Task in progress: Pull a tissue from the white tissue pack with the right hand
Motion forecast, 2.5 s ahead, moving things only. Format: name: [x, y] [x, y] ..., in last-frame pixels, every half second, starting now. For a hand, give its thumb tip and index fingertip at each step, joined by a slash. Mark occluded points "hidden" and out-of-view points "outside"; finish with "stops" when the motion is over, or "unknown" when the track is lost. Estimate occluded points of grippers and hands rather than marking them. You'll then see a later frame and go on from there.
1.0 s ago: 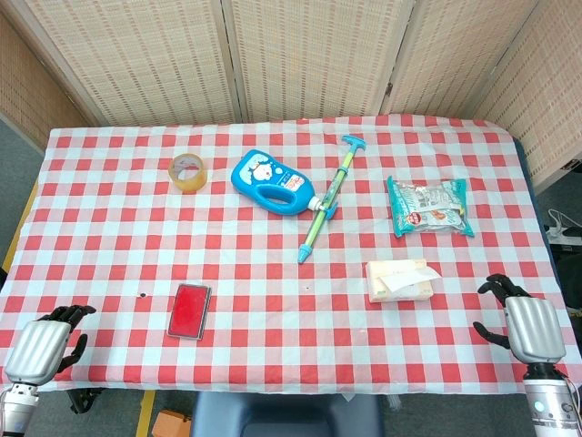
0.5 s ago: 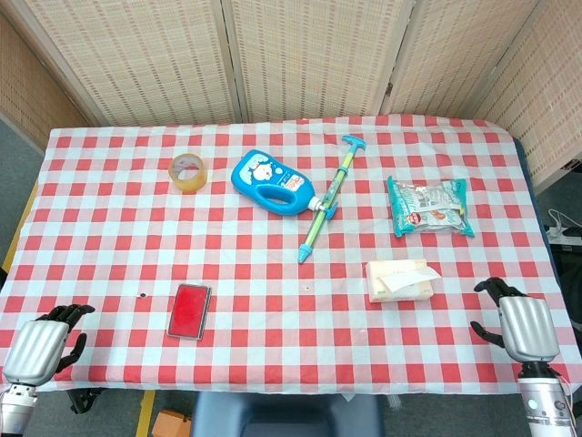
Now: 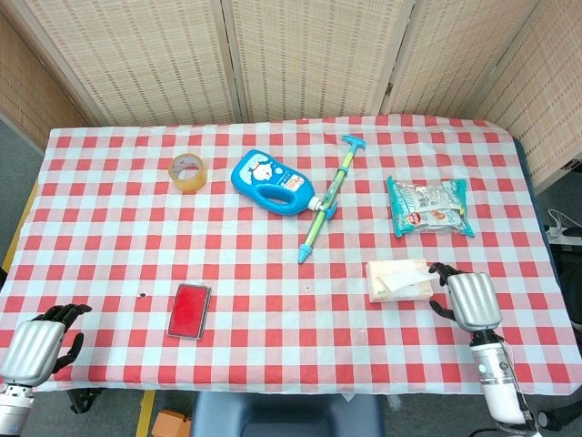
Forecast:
white tissue sheet: [407, 278] [407, 278] [405, 270] [455, 279] [491, 305] [478, 340]
right robot hand: [431, 302]/[430, 270] [417, 285]/[418, 259] [423, 277]/[423, 266] [485, 287]/[485, 276] [526, 314]/[526, 301] [517, 315]/[526, 277]

